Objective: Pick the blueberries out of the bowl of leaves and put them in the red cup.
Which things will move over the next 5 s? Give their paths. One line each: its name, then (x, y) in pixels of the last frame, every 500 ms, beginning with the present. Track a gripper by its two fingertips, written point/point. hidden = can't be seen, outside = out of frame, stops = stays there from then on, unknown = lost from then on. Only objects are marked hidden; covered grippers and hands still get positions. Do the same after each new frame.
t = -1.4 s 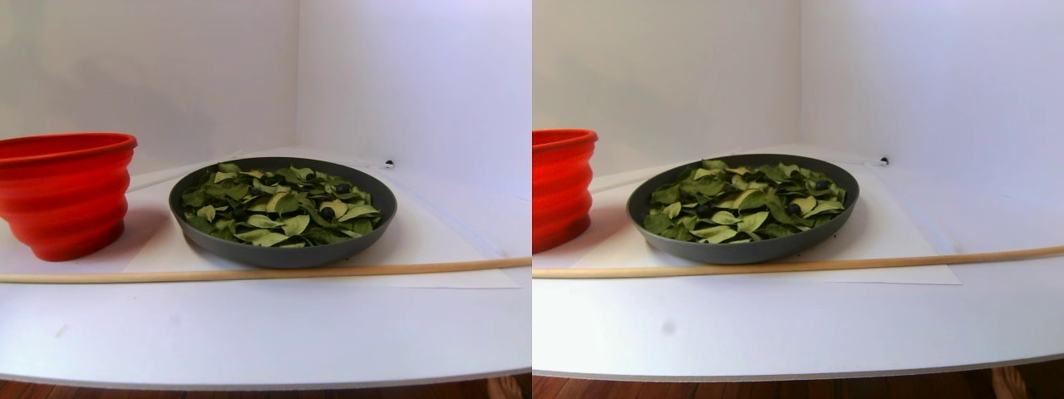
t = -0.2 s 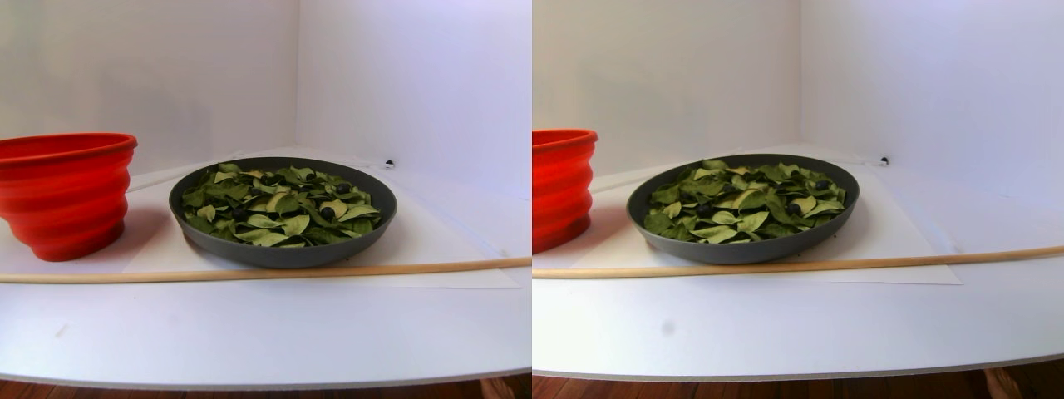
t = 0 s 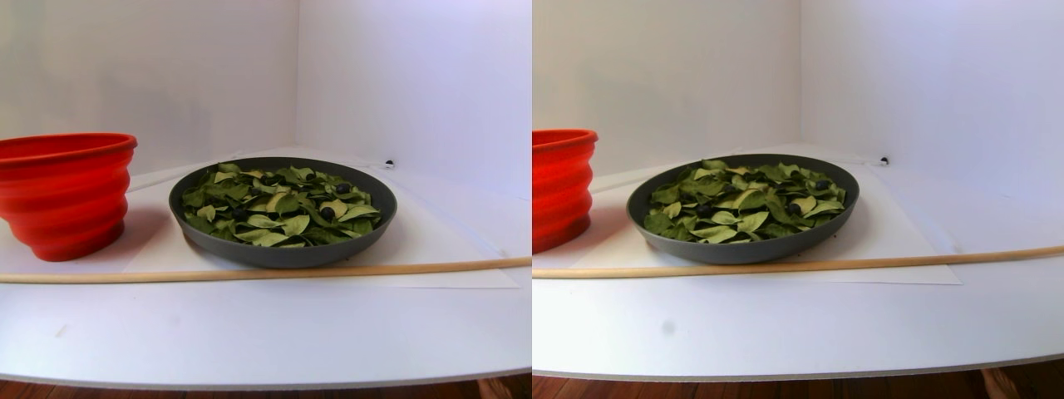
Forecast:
black gripper with pink fingertips: outside outside outside outside outside outside outside outside outside (223, 96)/(266, 96) (218, 121)/(258, 121)

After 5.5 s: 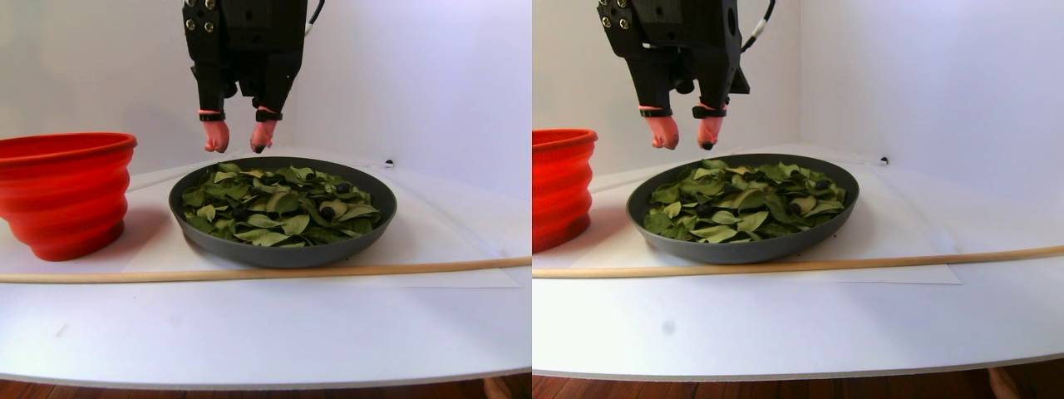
black gripper with pink fingertips: (219, 150)/(258, 150) (223, 171)/(259, 173) (223, 191)/(261, 190) (220, 202)/(257, 203) (221, 206)/(255, 207) (218, 211)/(252, 214) (219, 212)/(251, 215) (223, 211)/(253, 214) stops

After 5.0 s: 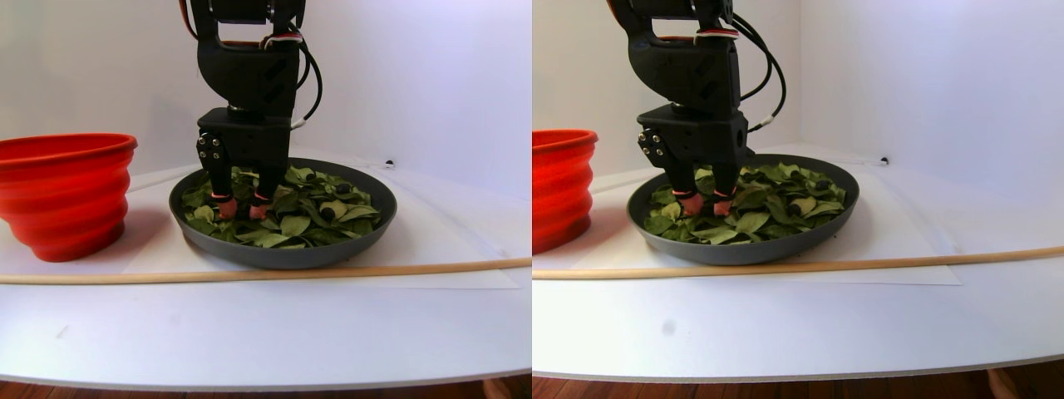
dark blueberry: (241, 211) (241, 214) (238, 201) (229, 183) (216, 158) (196, 132) (168, 118) (131, 108) (96, 98) (78, 101) hidden
black gripper with pink fingertips: (228, 216)/(256, 218) (228, 219)/(256, 221) (224, 204)/(251, 204) (216, 187)/(244, 185) (203, 161)/(231, 160) (181, 135)/(210, 136) (152, 121)/(182, 124) (116, 111)/(148, 115) (82, 100)/(115, 108) (61, 101)/(96, 111) (86, 110)/(125, 118)

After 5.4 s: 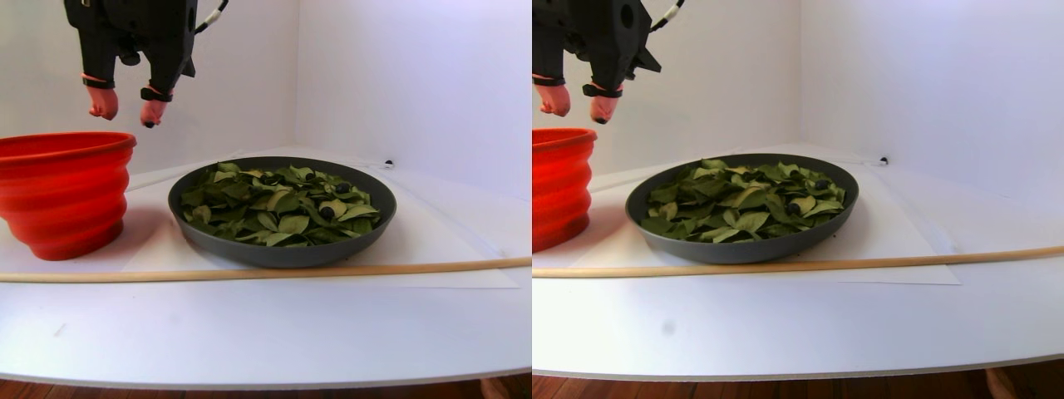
black gripper with pink fingertips: (106, 116)/(148, 123) (131, 125)/(171, 129) (162, 130)/(199, 132) (194, 135)/(229, 135) (217, 144)/(249, 142) (226, 158)/(256, 157) (232, 168)/(262, 167) (243, 178)/(271, 175) (244, 183)/(271, 179) stops

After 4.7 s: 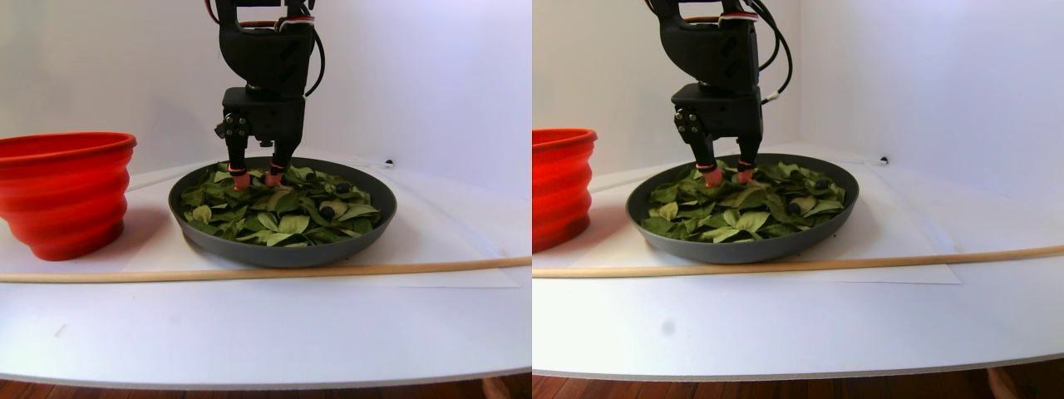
dark blueberry: (258, 181) (258, 183) (254, 188) (254, 189) (255, 189) (256, 188) (256, 186) (254, 175) (243, 159) (225, 142) (202, 125)
black gripper with pink fingertips: (243, 190)/(271, 186) (244, 191)/(271, 188) (239, 198)/(268, 195) (242, 198)/(268, 195) (244, 197)/(268, 193) (245, 196)/(268, 192) (246, 193)/(268, 189) (242, 182)/(266, 179) (231, 166)/(254, 164) (213, 147)/(235, 145) (190, 130)/(213, 129)

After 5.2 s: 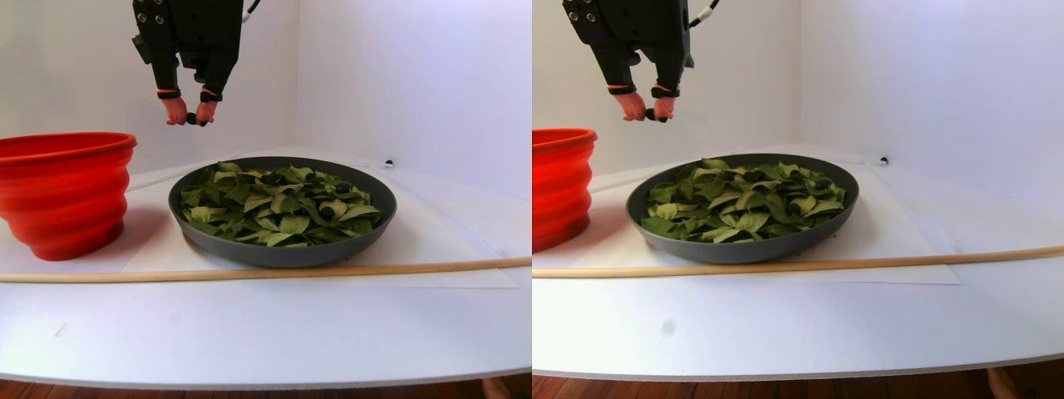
dark blueberry: (191, 118) (154, 108) (121, 101) (99, 106) (80, 115) hidden hidden hidden hidden hidden hidden
black gripper with pink fingertips: (180, 123)/(203, 123) (141, 112)/(167, 115) (106, 104)/(134, 109) (82, 108)/(113, 114) (60, 115)/(95, 121) (51, 116)/(103, 126) (89, 117)/(135, 124) (127, 117)/(167, 122) (165, 118)/(199, 120) (172, 142)/(206, 142) (178, 165)/(212, 164)

